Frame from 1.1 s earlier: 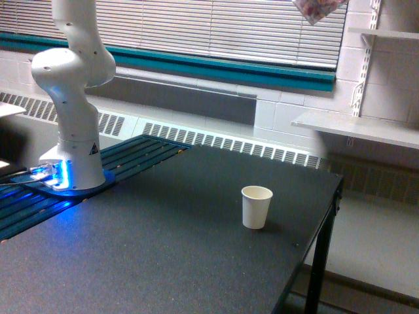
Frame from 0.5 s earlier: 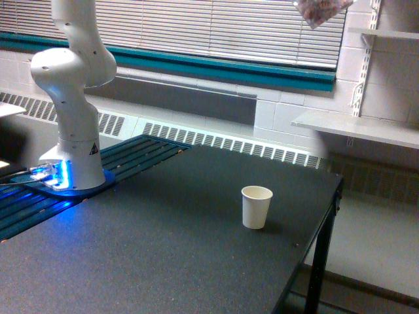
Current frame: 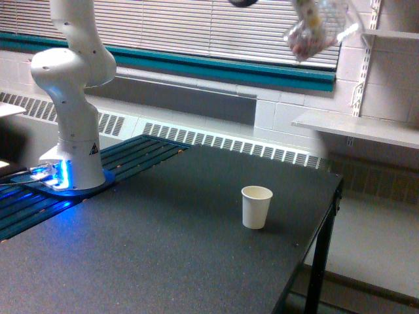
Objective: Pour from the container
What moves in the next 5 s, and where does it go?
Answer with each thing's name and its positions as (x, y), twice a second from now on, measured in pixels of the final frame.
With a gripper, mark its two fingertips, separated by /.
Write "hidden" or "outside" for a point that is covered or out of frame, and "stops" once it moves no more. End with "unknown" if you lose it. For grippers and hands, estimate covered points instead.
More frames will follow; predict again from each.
clear plastic cup: (323, 28) (307, 74) (284, 108) (261, 130) (247, 145) (239, 158) (231, 171) (235, 174) (241, 173) stops
pink wrapped candy: (310, 46) (294, 90) (273, 123) (252, 143) (238, 157) (231, 168) (225, 180) (229, 184) (236, 183) (239, 183) (239, 184)
cluster of wrapped candies: (303, 44) (287, 89) (266, 121) (244, 141) (231, 155) (224, 166) (217, 177) (221, 180) (228, 180) stops
gripper: (316, 36)/(317, 37) (303, 81)/(303, 82) (281, 112)/(280, 113) (259, 133)/(259, 134) (246, 149)/(246, 149) (237, 162)/(237, 162) (229, 173)/(229, 173) (233, 175)/(233, 175) (240, 175)/(240, 175) stops

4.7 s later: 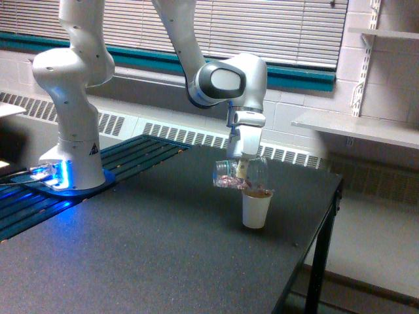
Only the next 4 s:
pink wrapped candy: (239, 184) (240, 184) (240, 184) (239, 183) (238, 181) (242, 180) (268, 207) (297, 228) (303, 230)
cluster of wrapped candies: (228, 181) (228, 182) (228, 182) (227, 179) (227, 177) (231, 176) (249, 185) hidden hidden

